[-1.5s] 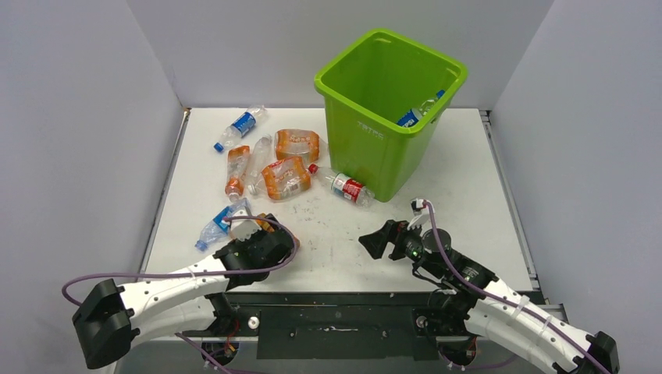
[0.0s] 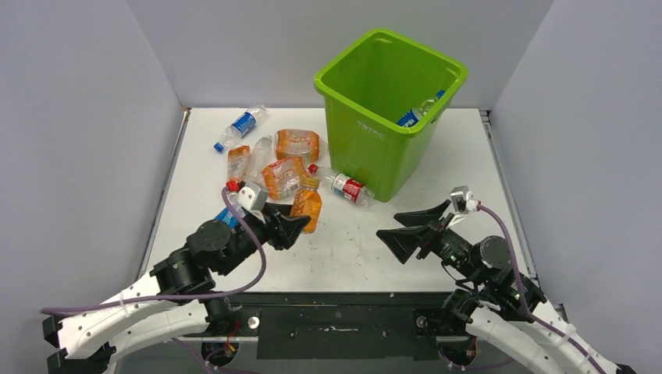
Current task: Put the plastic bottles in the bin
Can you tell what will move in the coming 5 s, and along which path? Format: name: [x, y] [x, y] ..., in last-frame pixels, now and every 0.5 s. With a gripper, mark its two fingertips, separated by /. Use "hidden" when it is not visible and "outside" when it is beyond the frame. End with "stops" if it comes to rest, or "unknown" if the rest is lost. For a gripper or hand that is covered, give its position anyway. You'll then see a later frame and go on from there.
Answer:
small textured orange bottle: [306, 205] [311, 212] [315, 218] [318, 224] [330, 212] [404, 137] [416, 64] [418, 48] [411, 63] [380, 100] [378, 103]
robot's left gripper: [298, 208]/[309, 216] [319, 234]/[325, 249] [311, 223]/[318, 239] [311, 224]/[319, 239] [309, 219]/[320, 241] [285, 200]/[311, 229] [276, 196]/[305, 219] [265, 194]/[298, 212] [261, 192]/[294, 209] [250, 191]/[284, 202] [241, 192]/[276, 192]
robot's right gripper: [377, 231]/[393, 214] [355, 214]/[371, 196] [322, 225]/[338, 209] [317, 216]/[336, 204] [317, 211]/[326, 205] [386, 131]/[400, 124] [410, 30]/[432, 34] [445, 18]/[459, 26] [422, 31]/[451, 46] [359, 51]/[393, 59] [368, 184]/[393, 175]

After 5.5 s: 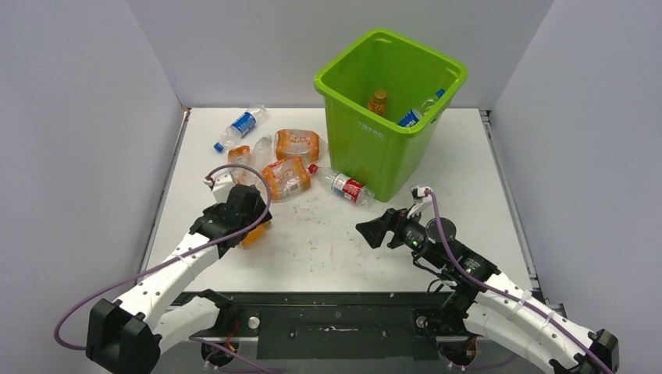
orange juice bottle with gold cap: [255, 230] [258, 230] [267, 226] [271, 223] [272, 221] hidden hidden hidden [267, 215] [266, 214] [280, 203]
robot's left gripper: [232, 226]/[261, 212] [238, 246]/[261, 229] [261, 230]/[292, 221] [248, 221]/[278, 211] [260, 225]/[286, 211] [265, 230]/[284, 220] [274, 222]/[278, 220] [251, 217]/[277, 202] [255, 216]/[274, 193] [261, 221]/[273, 209] [278, 185]/[294, 185]
robot's right gripper: [357, 225]/[379, 219] [351, 233]/[371, 225] [350, 236]/[372, 228] [353, 236]/[375, 229] [351, 239]/[373, 231] [351, 242]/[373, 233] [352, 243]/[373, 234] [352, 242]/[374, 234] [350, 243]/[372, 233] [350, 243]/[372, 233] [346, 236]/[365, 221]

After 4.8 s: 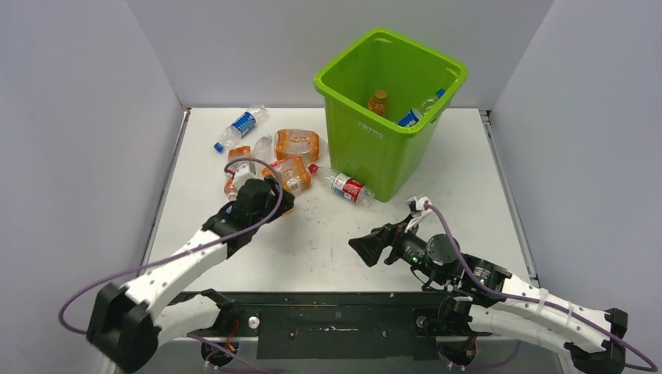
orange juice bottle with gold cap: [277, 204] [285, 201] [282, 209] [280, 212] [308, 179] [383, 89] [417, 47] [378, 104] hidden hidden hidden
robot's left gripper: [275, 206]/[290, 197] [283, 188]/[296, 206] [283, 203]/[296, 222] [281, 203]/[294, 223] [280, 202]/[294, 222] [247, 184]/[278, 205] [213, 185]/[248, 184] [201, 191]/[236, 183] [210, 193]/[245, 188] [218, 215]/[249, 208] [213, 222]/[243, 213]
robot's right gripper: [350, 241]/[371, 230] [323, 216]/[341, 193] [286, 213]/[307, 190] [268, 213]/[292, 191] [273, 202]/[284, 192] [323, 107]/[341, 100] [426, 21]/[442, 29] [364, 54]/[400, 65] [346, 182]/[371, 173] [310, 236]/[327, 218] [303, 227]/[316, 215]

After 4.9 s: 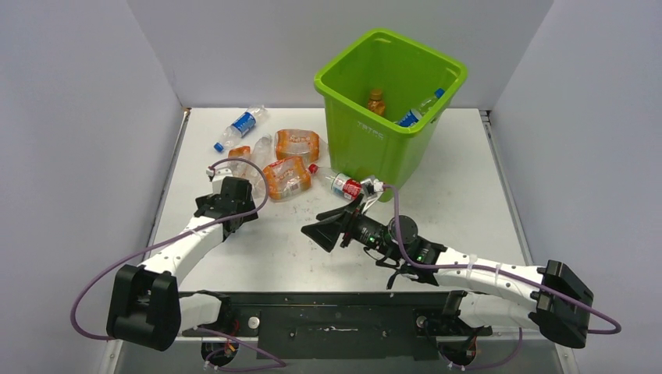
crushed water bottle with light blue label: hidden [224, 229] [224, 229] [231, 214] [238, 191] [279, 195] [290, 200] [292, 197] [318, 181] [321, 189] [316, 190]
robot's left gripper: [213, 222]/[244, 213] [213, 222]/[239, 214] [222, 221]/[243, 215] [235, 216]/[239, 215] [245, 199]/[250, 198] [281, 207]/[285, 211] [295, 212]/[299, 218] [291, 211]/[295, 218] [284, 191]/[302, 225] [318, 186]/[314, 210] [321, 195]/[321, 197]
robot's right gripper: [303, 227]/[317, 215] [298, 220]/[311, 208] [301, 219]/[316, 207] [310, 220]/[324, 207] [309, 237]/[328, 221] [336, 208]/[361, 188] [306, 205]/[330, 191] [297, 202]/[302, 198] [330, 192]/[332, 189] [334, 203]/[335, 199] [324, 218]/[335, 191]

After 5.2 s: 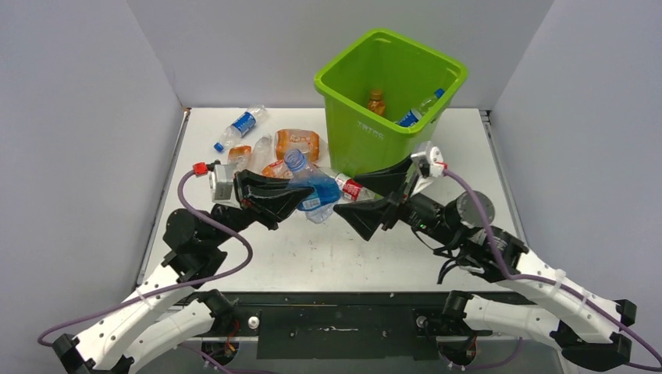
crushed water bottle with light blue label: [313, 187] [308, 201] [306, 208] [307, 210] [312, 202] [362, 136] [430, 53] [417, 73] [405, 94] [396, 107] [396, 107]
robot's left gripper: [311, 181]/[313, 184] [308, 194]/[310, 197] [306, 197]/[308, 200] [306, 200]/[308, 203] [306, 202]/[308, 204] [278, 184]/[304, 210] [243, 173]/[278, 184] [221, 174]/[258, 175] [199, 179]/[232, 166] [207, 172]/[237, 162] [220, 181]/[246, 179]
robot's right gripper: [335, 204]/[354, 176] [322, 166]/[351, 141] [304, 176]/[328, 158] [303, 176]/[315, 168] [302, 181]/[311, 175] [360, 100]/[375, 96] [452, 16]/[466, 23] [408, 30]/[443, 47] [390, 127]/[416, 120] [372, 188]/[393, 176] [372, 196]/[392, 183]

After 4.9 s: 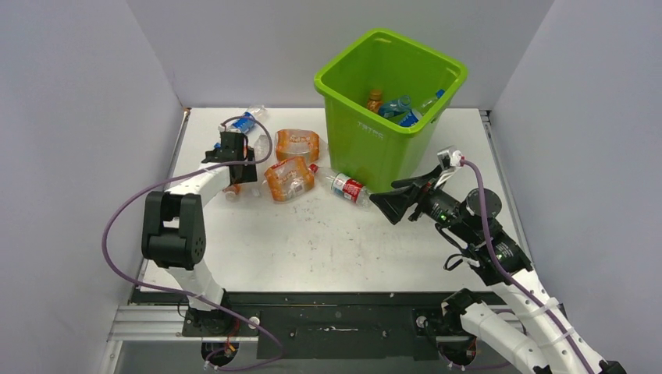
slim flattened bottle with orange label: [236, 173] [235, 173] [221, 133] [281, 167] [285, 169] [280, 170] [302, 167] [345, 161] [332, 201] [327, 212] [334, 223]
robot's left gripper: [219, 180]/[245, 178] [227, 182]/[235, 182] [219, 156]/[229, 153] [291, 188]/[294, 186] [302, 191]/[300, 192] [296, 194]/[294, 196] [291, 193]/[288, 202] [239, 168]/[270, 198] [314, 186]/[322, 220] [328, 199]/[328, 209] [340, 226]/[345, 237]
robot's right gripper: [372, 195]/[392, 182] [374, 197]/[394, 184] [374, 194]/[394, 180] [351, 199]/[367, 183] [306, 226]/[329, 206] [292, 222]/[309, 208] [299, 220]/[306, 213] [370, 211]/[378, 203] [363, 244]/[372, 235] [355, 248]/[367, 235] [371, 228]/[391, 202]

